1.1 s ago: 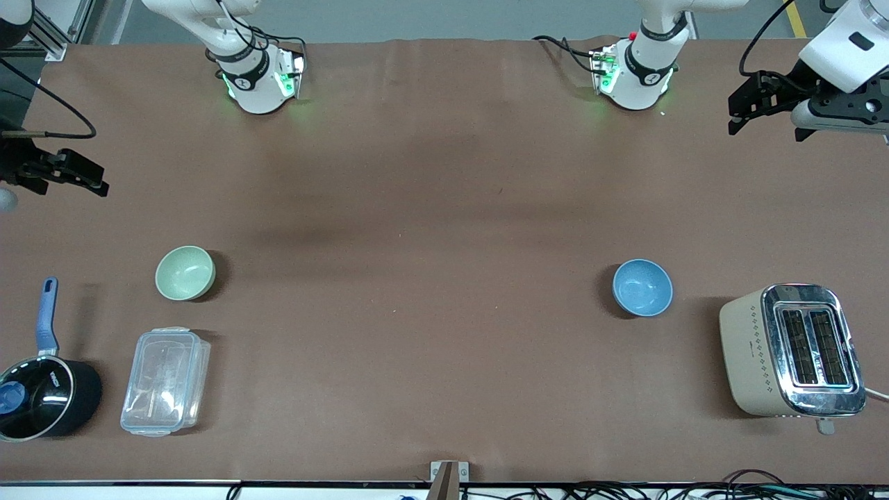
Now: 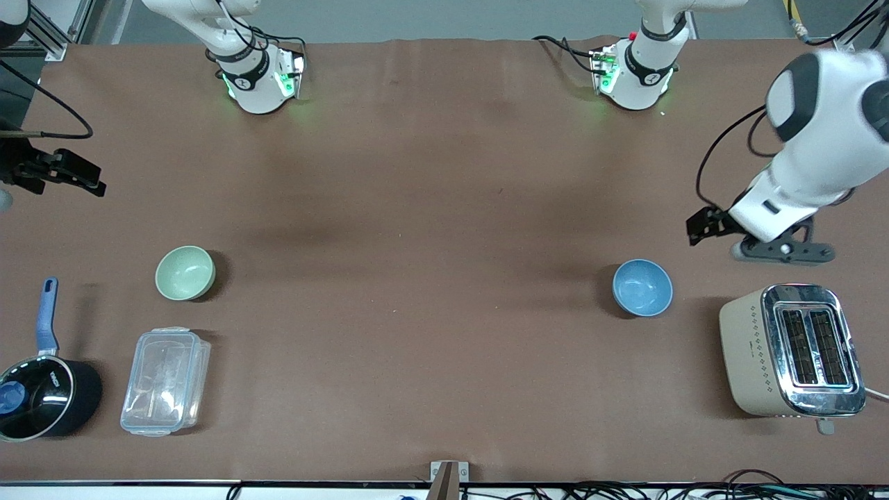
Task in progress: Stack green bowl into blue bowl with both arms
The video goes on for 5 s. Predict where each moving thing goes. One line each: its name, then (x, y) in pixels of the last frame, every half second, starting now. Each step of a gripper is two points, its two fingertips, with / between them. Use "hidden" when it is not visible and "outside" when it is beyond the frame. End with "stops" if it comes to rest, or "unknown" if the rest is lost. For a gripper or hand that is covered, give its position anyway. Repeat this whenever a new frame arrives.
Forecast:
green bowl: (185, 272) (185, 272) (185, 272) (185, 272) (185, 272) (185, 272) (185, 272) (189, 266) (222, 257) (300, 255) (370, 251)
blue bowl: (642, 287) (642, 287) (642, 287) (626, 284) (589, 276) (509, 254) (448, 251) (435, 254) stops
robot's left gripper: (694, 241)/(744, 245) (665, 278)/(706, 280) (653, 284)/(684, 285) (662, 286)/(669, 286) (628, 283)/(630, 283) (535, 249)/(537, 249) (465, 241)/(467, 241) (457, 250)/(463, 248) (476, 273)/(508, 260) (603, 262)/(650, 249) (712, 209)/(770, 204)
robot's right gripper: (45, 189)/(101, 191) (50, 190)/(105, 191) (57, 211)/(105, 213) (90, 233)/(126, 231) (125, 259)/(156, 258) (145, 270)/(172, 270) (158, 275)/(174, 275) (172, 268)/(173, 268) (193, 255)/(194, 255) (285, 253)/(286, 253) (347, 244)/(348, 245)

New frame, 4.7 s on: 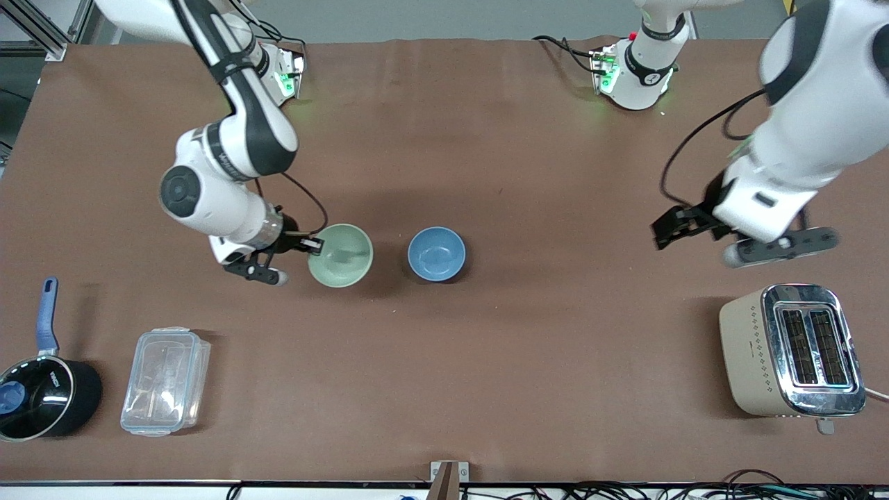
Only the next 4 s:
green bowl: (340, 256) (396, 246) (426, 242) (433, 246) stops
robot's left gripper: (661, 244)/(713, 235) (732, 173)/(792, 171) (734, 147)/(794, 146) stops
robot's right gripper: (319, 250)/(320, 250) (370, 243)/(372, 243) (406, 234)/(407, 234) (409, 242)/(410, 242) (410, 246)/(412, 247) (399, 242)/(422, 249) (298, 247)/(337, 259) (192, 252)/(233, 262) (134, 219)/(178, 229)

